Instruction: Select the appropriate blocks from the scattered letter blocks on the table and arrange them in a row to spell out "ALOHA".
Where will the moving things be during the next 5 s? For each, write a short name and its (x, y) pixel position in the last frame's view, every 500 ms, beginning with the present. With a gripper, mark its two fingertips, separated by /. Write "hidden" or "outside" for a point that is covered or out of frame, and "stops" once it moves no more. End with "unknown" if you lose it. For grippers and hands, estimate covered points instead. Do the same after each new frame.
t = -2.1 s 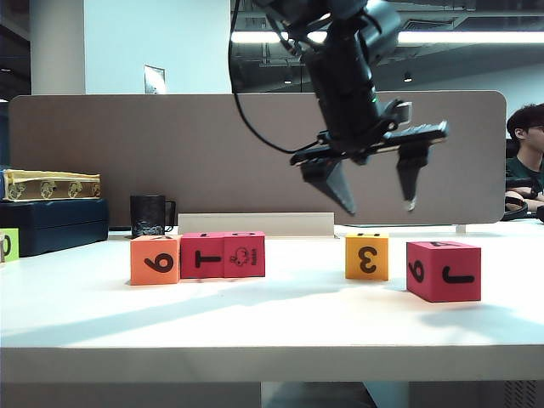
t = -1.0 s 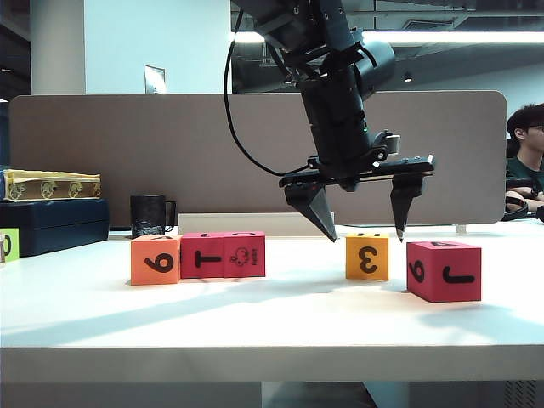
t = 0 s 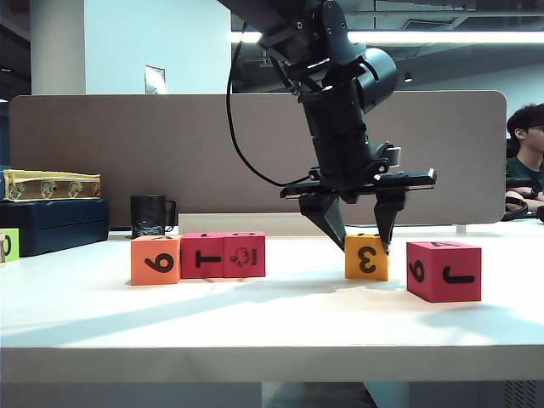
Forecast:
orange block with 6: (156, 260) (156, 260) (155, 260) (146, 261) (141, 261) stops
red block with T: (202, 255) (202, 255) (202, 255) (193, 256) (187, 256) stops
red block with rabbit: (244, 254) (244, 254) (244, 254) (235, 255) (229, 255) stops
yellow block with 3: (366, 257) (342, 254) (312, 253) (301, 251) stops
robot's left gripper: (352, 251)/(390, 252) (323, 250)/(359, 252) (293, 251)/(327, 254) (280, 250)/(315, 255) (271, 250)/(317, 258) (275, 189)/(324, 193) (219, 13)/(270, 3) outside outside outside outside
robot's right gripper: outside outside outside outside outside outside (459, 67)/(486, 68) (414, 170)/(455, 165) (451, 201)/(481, 199) (449, 216)/(468, 216) (420, 233)/(479, 235)

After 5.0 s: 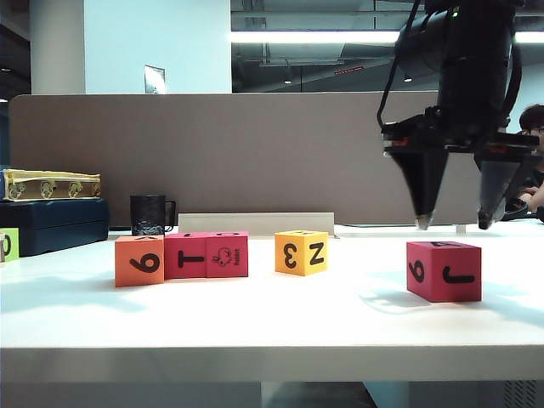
red block with J: (444, 271) (443, 271) (420, 266) (389, 263) (361, 257) (347, 250) stops
robot's right gripper: (421, 231)/(483, 232) (409, 266)/(469, 270) (395, 264)/(436, 267) (362, 263)/(400, 267) (340, 257)/(372, 261) (324, 246)/(353, 251) (319, 244)/(365, 250) (308, 221)/(363, 229) (360, 216)/(371, 216) (376, 248)/(378, 248) (367, 244)/(369, 244)

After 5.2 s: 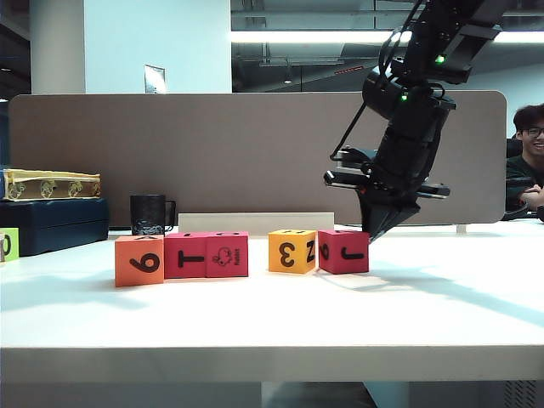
orange block with 6: (140, 261) (140, 261) (128, 261) (127, 261) (127, 261) (127, 261) (126, 261) (124, 260) (125, 258) (127, 258) (129, 258)
red block with T: (185, 256) (185, 256) (175, 256) stops
red block with rabbit: (227, 255) (227, 255) (216, 255) stops
yellow block with 3: (292, 252) (269, 251) (258, 252) stops
red block with J: (343, 252) (307, 251) (297, 250) stops
robot's left gripper: outside outside outside outside (120, 113)/(122, 112) (106, 226)/(108, 226) (110, 260)/(112, 260) (118, 254)/(120, 254) (121, 276)/(123, 276) (128, 273)/(130, 273) (143, 271)/(145, 271)
robot's right gripper: (363, 244)/(365, 244) (327, 241)/(328, 241) (316, 238)/(318, 239) (336, 205)/(338, 205) (289, 140)/(291, 141) (242, 135)/(244, 136) (237, 135)/(239, 135) (237, 135)/(239, 135) (240, 136)/(242, 136) (239, 135)/(242, 136) (244, 136)/(246, 136)

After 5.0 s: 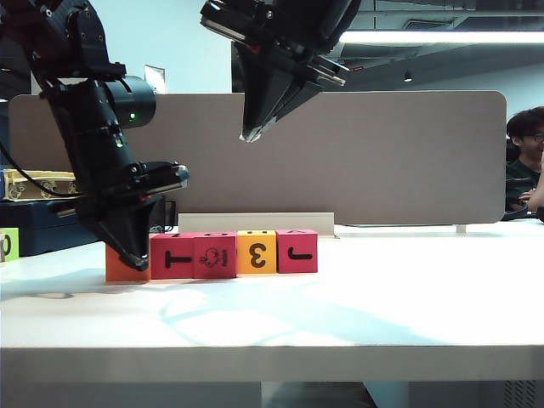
robot's left gripper: (143, 271)/(145, 271) (125, 195)/(128, 194) (131, 142)/(133, 142) (130, 157)/(133, 157) (129, 81)/(131, 80) (60, 40)/(62, 39) outside outside outside outside outside
robot's right gripper: (244, 136)/(246, 136) (257, 138)/(259, 139) (296, 147)/(298, 147) (287, 168)/(288, 169) (292, 136)/(294, 136) (359, 66)/(360, 66) (445, 120)/(447, 121) (481, 153)/(483, 153) stops

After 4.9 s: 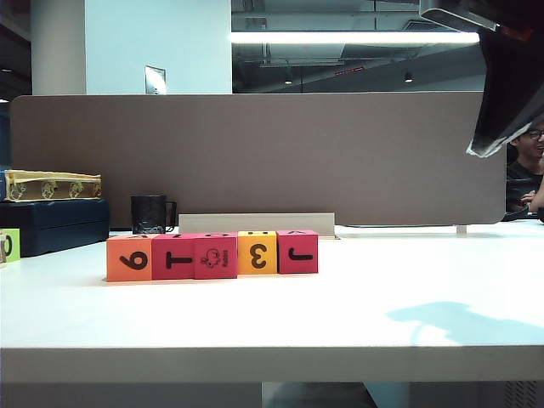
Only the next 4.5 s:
robot's right gripper: (479, 151)/(481, 152) (478, 151)/(481, 152) (479, 151)/(481, 152) (479, 151)/(481, 152) (473, 147)/(475, 147) outside outside outside stops

